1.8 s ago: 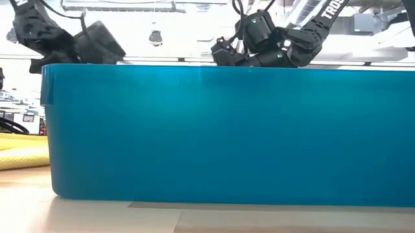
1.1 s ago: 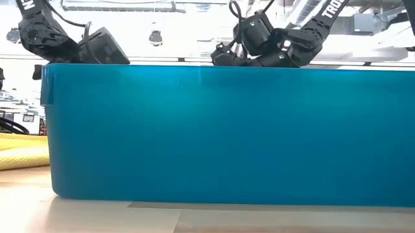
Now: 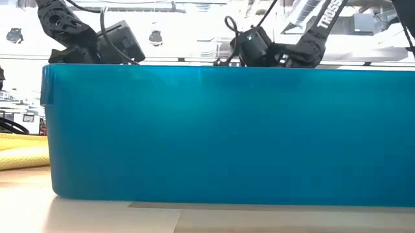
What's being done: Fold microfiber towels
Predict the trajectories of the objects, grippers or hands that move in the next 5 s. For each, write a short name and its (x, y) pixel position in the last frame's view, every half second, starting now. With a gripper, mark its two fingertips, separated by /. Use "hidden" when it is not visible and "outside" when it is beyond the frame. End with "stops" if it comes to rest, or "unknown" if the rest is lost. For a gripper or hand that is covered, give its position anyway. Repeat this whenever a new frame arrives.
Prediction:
left gripper: (128, 129)/(132, 129) (144, 113)/(148, 113) (174, 116)/(178, 116) (188, 120)/(192, 120) (189, 120)/(193, 120) (182, 112)/(186, 112) (182, 109)/(186, 109) (188, 108)/(192, 108) (194, 106)/(198, 106) (198, 105)/(202, 105) (198, 108)/(202, 108)
right gripper: (222, 132)/(226, 132) (224, 144)/(228, 144) (224, 144)/(228, 144) (226, 140)/(230, 140) (230, 127)/(234, 127) (228, 130)/(232, 130) (229, 135)/(233, 135) (232, 129)/(236, 129) (236, 121)/(240, 121) (239, 115)/(243, 115) (243, 120)/(246, 120)

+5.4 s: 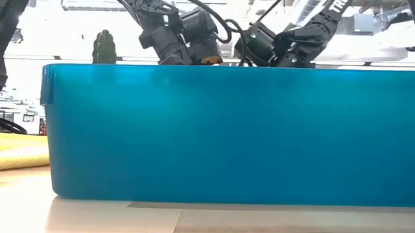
left gripper: (197, 110)/(201, 110) (205, 114)/(209, 114) (206, 115)/(210, 115) (208, 114)/(213, 114) (211, 113)/(220, 112) (212, 123)/(221, 122) (218, 114)/(228, 112) (199, 106)/(210, 105) (161, 115)/(172, 114) (158, 128)/(166, 128) (164, 132)/(170, 132)
right gripper: (245, 124)/(249, 124) (243, 111)/(246, 111) (243, 112)/(249, 112) (245, 104)/(251, 105) (252, 70)/(258, 72) (260, 53)/(264, 56) (258, 58)/(262, 61) (255, 62)/(259, 65) (251, 68)/(255, 71) stops

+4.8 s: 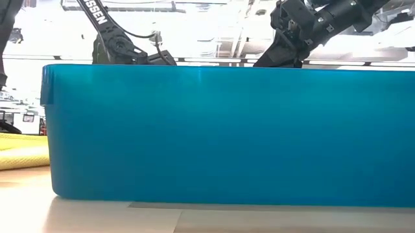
left gripper: (156, 136)/(162, 136) (177, 125)/(182, 125) (198, 115)/(202, 115) (207, 113)/(211, 113) (208, 113)/(212, 113) (202, 105)/(206, 105) (195, 96)/(199, 96) (191, 86)/(195, 86) (187, 85)/(191, 85) (189, 86)/(193, 86) (194, 91)/(198, 91)
right gripper: (249, 68)/(253, 71) (251, 69)/(255, 72) (253, 71)/(256, 73) (256, 76)/(260, 79) (256, 95)/(264, 98) (263, 114)/(274, 116) (271, 125)/(280, 126) (269, 128)/(274, 128) (255, 116)/(259, 116) (249, 116)/(253, 116) (255, 126)/(259, 126)

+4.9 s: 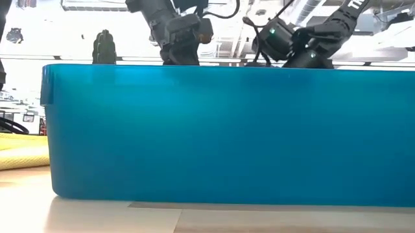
left gripper: (192, 89)/(196, 89) (202, 96)/(206, 96) (200, 109)/(204, 109) (203, 118)/(207, 118) (204, 120)/(207, 120) (203, 123)/(207, 123) (203, 129)/(206, 129) (202, 132)/(206, 132) stops
right gripper: (254, 126)/(258, 126) (261, 127)/(265, 127) (258, 120)/(262, 120) (252, 136)/(256, 136) (247, 136)/(251, 136) (244, 135)/(248, 135) (242, 136)/(246, 136) (240, 136)/(243, 136) (237, 135)/(241, 135) stops

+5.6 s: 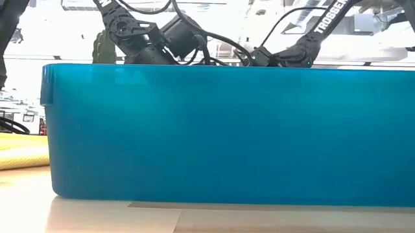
left gripper: (201, 133)/(205, 133) (200, 133)/(206, 133) (198, 129)/(209, 127) (196, 118)/(209, 115) (192, 108)/(205, 105) (191, 116)/(204, 113) (192, 128)/(205, 126) (189, 131)/(202, 128) (192, 116)/(205, 112) (189, 135)/(201, 132) (194, 137)/(202, 135)
right gripper: (236, 138)/(241, 138) (235, 140)/(243, 140) (234, 137)/(244, 137) (234, 132)/(245, 133) (234, 127)/(244, 128) (243, 133)/(253, 134) (255, 129)/(264, 130) (259, 132)/(264, 132) (256, 116)/(260, 116) (258, 110)/(262, 110) (258, 110)/(262, 110)

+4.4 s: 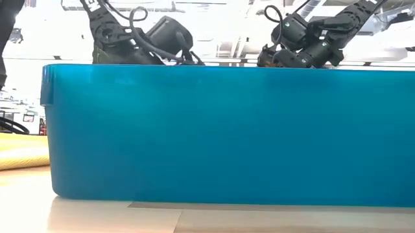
left gripper: (188, 135)/(201, 131) (193, 137)/(202, 135) (197, 136)/(201, 136) (213, 105)/(217, 105) (215, 102)/(219, 102) (221, 97)/(225, 97) (223, 97)/(227, 97) (224, 96)/(228, 96) (221, 83)/(227, 80) (215, 87)/(228, 84) (217, 103)/(231, 99)
right gripper: (258, 110)/(262, 110) (258, 110)/(262, 110) (258, 110)/(262, 110) (250, 93)/(254, 93) (242, 83)/(246, 83) (235, 89)/(239, 89) (234, 100)/(238, 100) (239, 106)/(243, 106) stops

